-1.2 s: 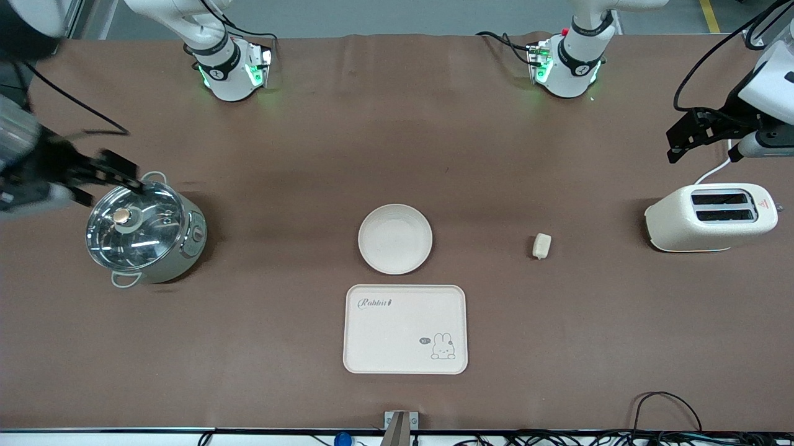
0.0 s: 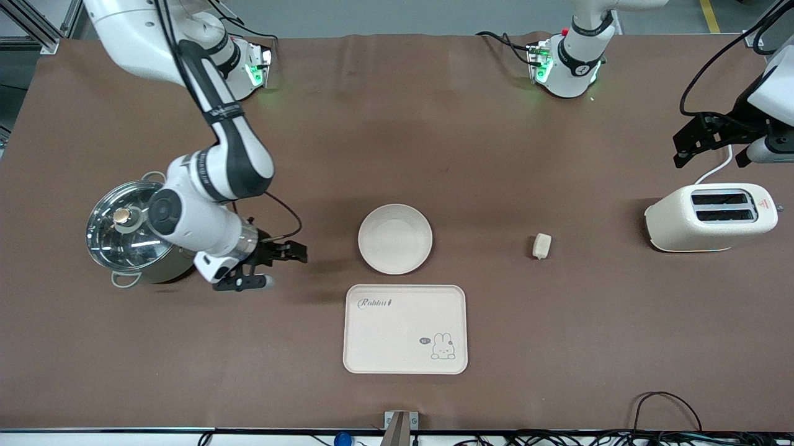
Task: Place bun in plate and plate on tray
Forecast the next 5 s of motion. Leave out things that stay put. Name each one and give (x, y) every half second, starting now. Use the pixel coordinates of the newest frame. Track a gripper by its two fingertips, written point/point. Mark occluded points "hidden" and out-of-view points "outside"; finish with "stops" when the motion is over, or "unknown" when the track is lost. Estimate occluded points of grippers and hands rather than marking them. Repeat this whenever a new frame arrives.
round cream plate: (395, 239) (395, 239) (393, 240) (395, 242) (406, 243) (420, 239) (427, 239) stops
robot's left gripper: (678, 164)/(735, 163) (678, 164)/(735, 163) (626, 190)/(672, 191) (551, 240)/(588, 243) (530, 248)/(562, 251) (529, 244)/(552, 247) (537, 246)/(543, 247) (538, 251)/(541, 251) (509, 246)/(511, 246) (453, 235)/(456, 234) (432, 249)/(454, 243)
robot's right gripper: (272, 263)/(304, 260) (327, 247)/(358, 244) (344, 246)/(366, 245) (356, 248)/(359, 248) (370, 244)/(371, 244) (389, 238)/(391, 238) stops

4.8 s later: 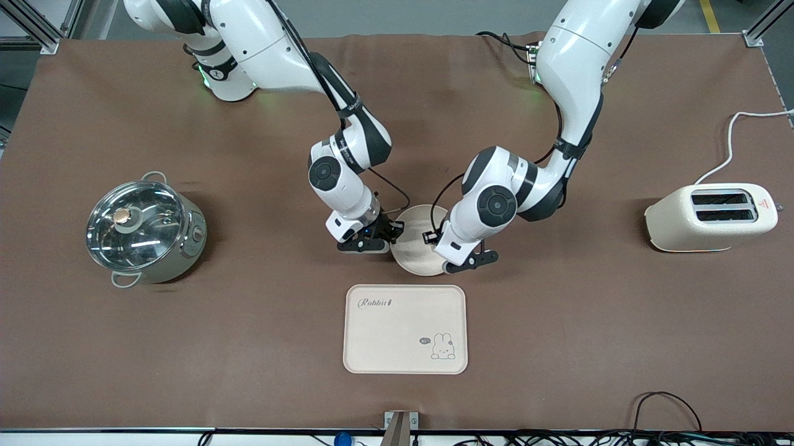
round cream plate: (427, 239) (427, 239) (427, 239) (425, 242) (420, 254) (416, 280) (402, 315) (403, 328) stops
small pale bun: hidden hidden hidden hidden (421, 241) (415, 265) (403, 300) (407, 314) stops
robot's left gripper: (432, 240)/(446, 236) (446, 254)/(480, 245) (422, 240)/(453, 231) (426, 246)/(458, 238) (528, 252)/(569, 251) (625, 187)/(677, 187) (648, 179)/(700, 177) (656, 179)/(709, 178) (658, 177)/(712, 176) stops
robot's right gripper: (392, 241)/(394, 241) (392, 241)/(394, 241) (392, 241)/(394, 241) (391, 243)/(392, 243) (388, 251)/(390, 251) (371, 280)/(373, 280) (365, 319)/(367, 319) (361, 330)/(367, 330) (340, 326)/(369, 324) (217, 295)/(256, 294) (38, 215)/(91, 217)

